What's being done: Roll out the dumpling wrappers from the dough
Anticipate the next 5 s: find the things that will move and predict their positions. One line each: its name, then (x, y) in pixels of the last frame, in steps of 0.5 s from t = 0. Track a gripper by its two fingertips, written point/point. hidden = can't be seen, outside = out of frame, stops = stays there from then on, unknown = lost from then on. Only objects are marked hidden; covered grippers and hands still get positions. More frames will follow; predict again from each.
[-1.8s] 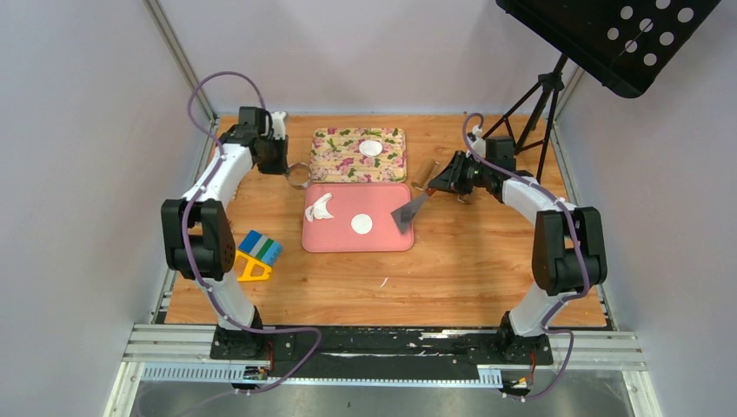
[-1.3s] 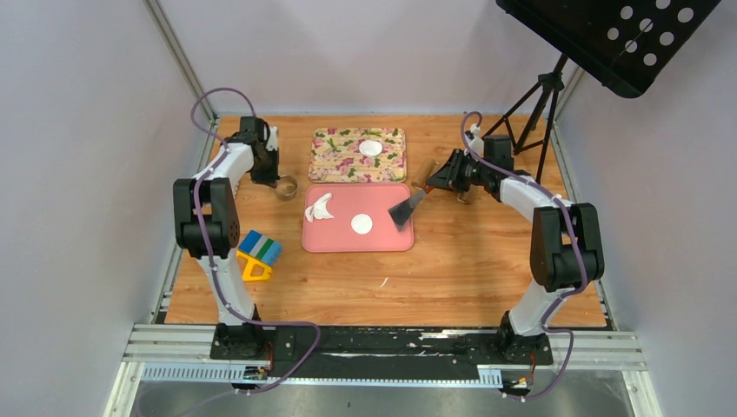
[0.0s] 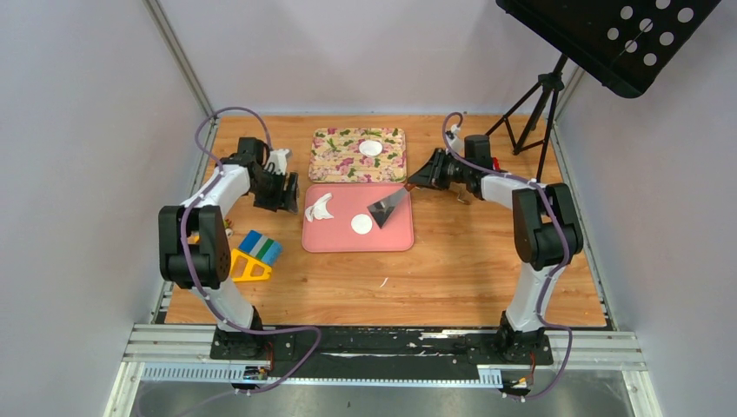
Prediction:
metal scraper with wooden handle: (397, 198) (394, 205) (395, 206) (400, 206) (398, 207) (394, 206) (392, 206) (395, 208) (397, 201) (382, 194) (381, 203)
robot's left gripper: (279, 209)/(298, 211) (289, 214)/(306, 217) (292, 215)/(309, 219) (292, 215)/(309, 219) (294, 219)/(311, 222) (296, 222)/(313, 225) stops
robot's right gripper: (408, 180)/(410, 181) (406, 187)/(408, 188) (410, 188)/(411, 189) (415, 188)/(417, 190) (413, 190)/(414, 191) (410, 191)/(411, 193) (408, 187)/(409, 189) (411, 190)/(412, 191) (410, 185)/(411, 186) (395, 171)/(397, 171) (387, 185)/(388, 186)

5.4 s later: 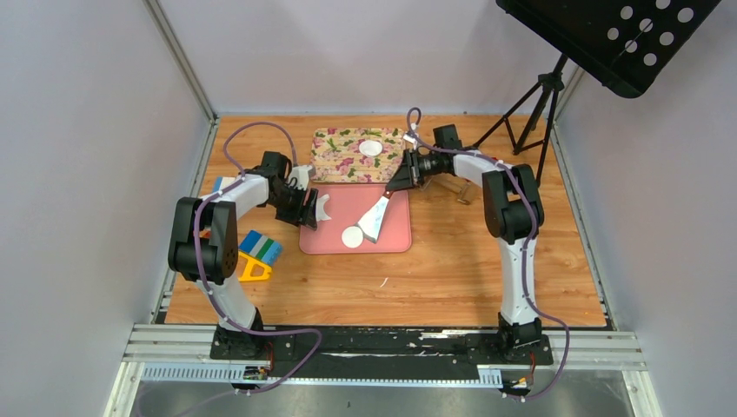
metal scraper with wooden handle: (381, 206) (377, 213) (363, 213) (358, 212) (356, 210) (361, 205) (367, 200) (378, 168) (387, 134) (394, 131) (398, 130)
round white dough wrapper: (352, 236) (349, 241) (342, 241) (338, 240) (337, 236) (340, 228) (343, 221) (350, 184) (359, 146) (366, 141) (371, 140)
robot's right gripper: (386, 189)/(388, 189) (380, 196)/(380, 197) (366, 193)/(367, 194) (361, 193)/(362, 194) (363, 188)/(364, 190) (372, 184)/(372, 186) (380, 182)/(380, 184) (395, 151)/(395, 154) (408, 116)/(408, 118) (415, 119)/(416, 121) (417, 117)/(418, 119)

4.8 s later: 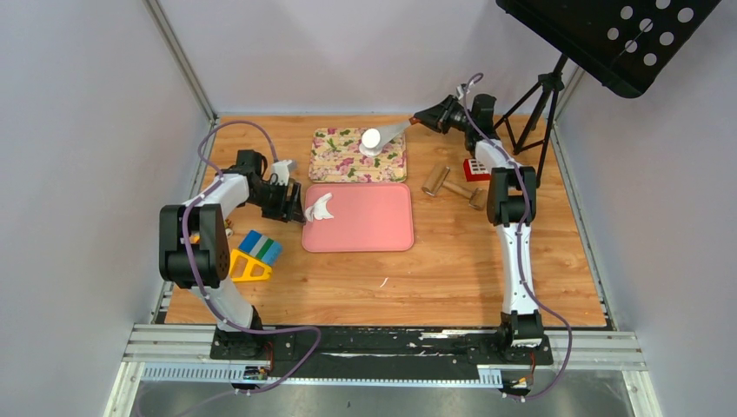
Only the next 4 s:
metal scraper with wooden handle: (397, 129) (401, 133) (403, 133) (412, 128) (424, 141) (450, 181) (479, 222) (469, 230) (459, 238)
robot's left gripper: (289, 220)/(305, 222) (289, 220)/(305, 222) (289, 220)/(305, 222) (289, 220)/(305, 222) (282, 211)/(304, 215) (259, 194)/(287, 204) (258, 201)/(286, 212) stops
robot's right gripper: (418, 115)/(418, 117) (417, 123)/(418, 125) (419, 120)/(420, 122) (426, 113)/(428, 115) (441, 107)/(444, 107) (448, 185)/(452, 181) (484, 203)/(488, 202) (473, 212)/(483, 219) (487, 214)/(518, 212)

